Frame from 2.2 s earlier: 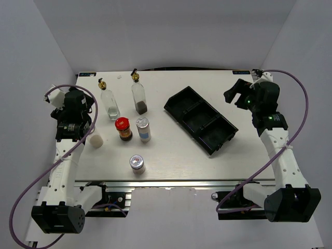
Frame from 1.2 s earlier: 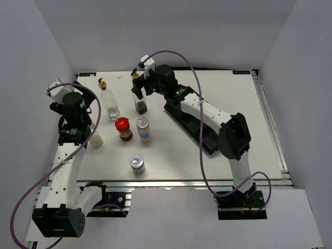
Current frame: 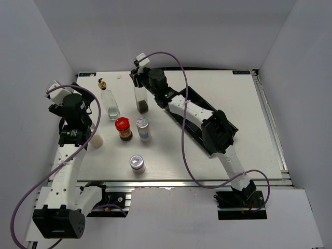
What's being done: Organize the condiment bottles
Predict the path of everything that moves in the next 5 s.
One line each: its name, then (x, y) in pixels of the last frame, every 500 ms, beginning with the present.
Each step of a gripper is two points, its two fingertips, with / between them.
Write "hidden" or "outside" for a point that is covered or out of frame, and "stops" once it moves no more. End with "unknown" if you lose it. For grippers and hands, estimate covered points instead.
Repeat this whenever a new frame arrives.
glass bottle with dark contents: (141, 95) (158, 75) (185, 79) (188, 82) (189, 86) (190, 89) stops
clear glass bottle with gold spout: (109, 103) (109, 103) (109, 103) (109, 103) (109, 103) (109, 103) (109, 103) (109, 103) (111, 103) (127, 94) (153, 82)
robot's left gripper: (68, 104)/(82, 91) (67, 105)/(82, 91) (67, 105)/(82, 91) (70, 106)/(85, 93) (73, 104)/(88, 92) (86, 98)/(102, 90) (91, 94)/(107, 87) (95, 90)/(110, 86) (101, 89)/(108, 87) (110, 78)/(117, 75) (143, 66)/(151, 63)
robot's right gripper: (130, 73)/(136, 70) (147, 47)/(153, 42) (176, 54)/(181, 50) (181, 59)/(185, 55) (180, 65)/(184, 61) (180, 72)/(185, 68) (180, 75)/(190, 64) (187, 64)/(201, 53) (200, 70)/(217, 61) (225, 74)/(245, 75) (240, 81)/(259, 86)

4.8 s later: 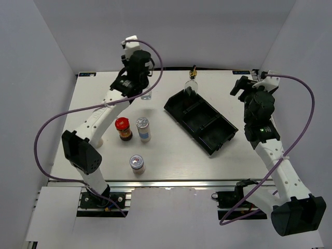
clear glass bottle with gold spout: (145, 81) (167, 84) hidden hidden hidden hidden hidden hidden hidden (182, 93) (182, 93)
robot's left gripper: (132, 66)/(139, 64) (155, 71)/(162, 68) (164, 76)/(171, 72) (167, 77)/(174, 74) (168, 82)/(175, 79) (170, 83)/(176, 79) (171, 84)/(177, 80) (172, 80)/(181, 74) (172, 81)/(188, 72) (167, 72)/(186, 65) (97, 90)/(114, 78)
robot's right gripper: (238, 80)/(257, 85) (242, 83)/(261, 89) (246, 85)/(264, 92) (246, 86)/(265, 93) (245, 86)/(263, 93) (243, 87)/(261, 94) (243, 87)/(261, 94) (243, 88)/(261, 95) (240, 89)/(258, 95) (224, 93)/(242, 91) (177, 120)/(187, 105)

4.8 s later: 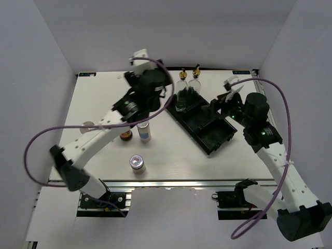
shaker with blue label: (144, 129) (144, 129) (144, 129) (148, 128) (188, 101) (203, 105) (206, 108) stops
shaker with beige powder: (92, 134) (92, 134) (92, 134) (92, 134) (92, 134) (92, 134) (92, 134) (92, 134) (92, 134) (92, 131) (111, 99)
robot's left gripper: (140, 78)/(160, 70) (94, 106)/(109, 94) (95, 113)/(109, 101) (95, 114)/(110, 102) (95, 114)/(109, 102) (89, 123)/(103, 110) (78, 132)/(92, 117) (78, 138)/(91, 123) (79, 136)/(91, 122) (84, 135)/(94, 124) (93, 96)/(105, 87)
robot's right gripper: (201, 106)/(216, 96) (153, 130)/(160, 115) (140, 131)/(147, 118) (143, 128)/(150, 118) (182, 96)/(194, 90) (203, 100)/(215, 97) (201, 105)/(212, 103) (200, 98)/(216, 95) (201, 93)/(218, 88) (209, 91)/(228, 87) (235, 91)/(254, 95)

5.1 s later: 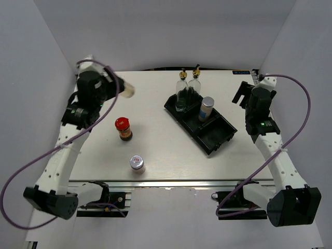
shaker with beige powder: (120, 87) (171, 104) (195, 108) (193, 112) (193, 114) (193, 114) (193, 114) hidden hidden (193, 114) (193, 114)
red-lidded sauce jar: (123, 129) (123, 129) (123, 129) hidden (123, 129) (123, 129) (123, 129) (140, 122) (163, 114) (224, 116) (220, 124)
robot's left gripper: (109, 87)/(123, 80) (169, 100)/(183, 105) (189, 100)/(201, 105) (189, 105)/(202, 111) (168, 98)/(185, 103) (82, 117)/(97, 105) (76, 121)/(88, 107) (78, 120)/(90, 106) (83, 120)/(95, 107) (94, 122)/(106, 110) (110, 130)/(123, 121)
robot's right gripper: (239, 92)/(257, 97) (246, 93)/(264, 100) (248, 94)/(265, 101) (243, 94)/(261, 100) (219, 92)/(237, 87) (147, 128)/(155, 113) (121, 133)/(128, 120) (120, 136)/(125, 126) (156, 117)/(166, 106) (217, 111)/(232, 110) (213, 120)/(226, 121)

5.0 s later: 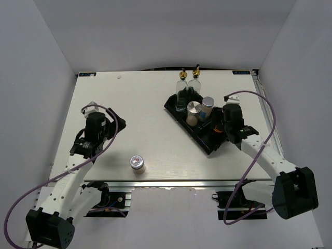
small silver-lidded jar: (137, 164) (137, 164) (137, 164) (137, 164) (137, 164) (137, 164) (138, 164) (139, 164) (145, 161) (183, 139) (206, 131)
robot's left gripper: (110, 131)/(123, 121) (115, 134)/(129, 125) (119, 132)/(134, 125) (123, 139)/(138, 134) (126, 146)/(141, 142) (125, 151)/(141, 149) (132, 158)/(147, 158) (133, 161)/(146, 162) (137, 160)/(150, 163) (177, 130)/(189, 134) (207, 121)/(218, 127)
robot's right gripper: (213, 120)/(226, 121) (212, 122)/(225, 123) (214, 124)/(227, 125) (214, 122)/(228, 123) (214, 119)/(228, 121) (214, 115)/(231, 117) (221, 109)/(238, 112) (225, 108)/(243, 112) (228, 108)/(246, 113) (231, 111)/(248, 117) (233, 112)/(250, 118)

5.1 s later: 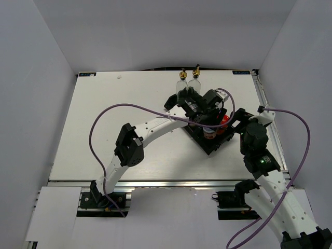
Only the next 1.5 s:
robot's left gripper: (207, 122)/(218, 128) (205, 126)/(216, 132) (203, 123)/(217, 131) (198, 104)/(215, 113)

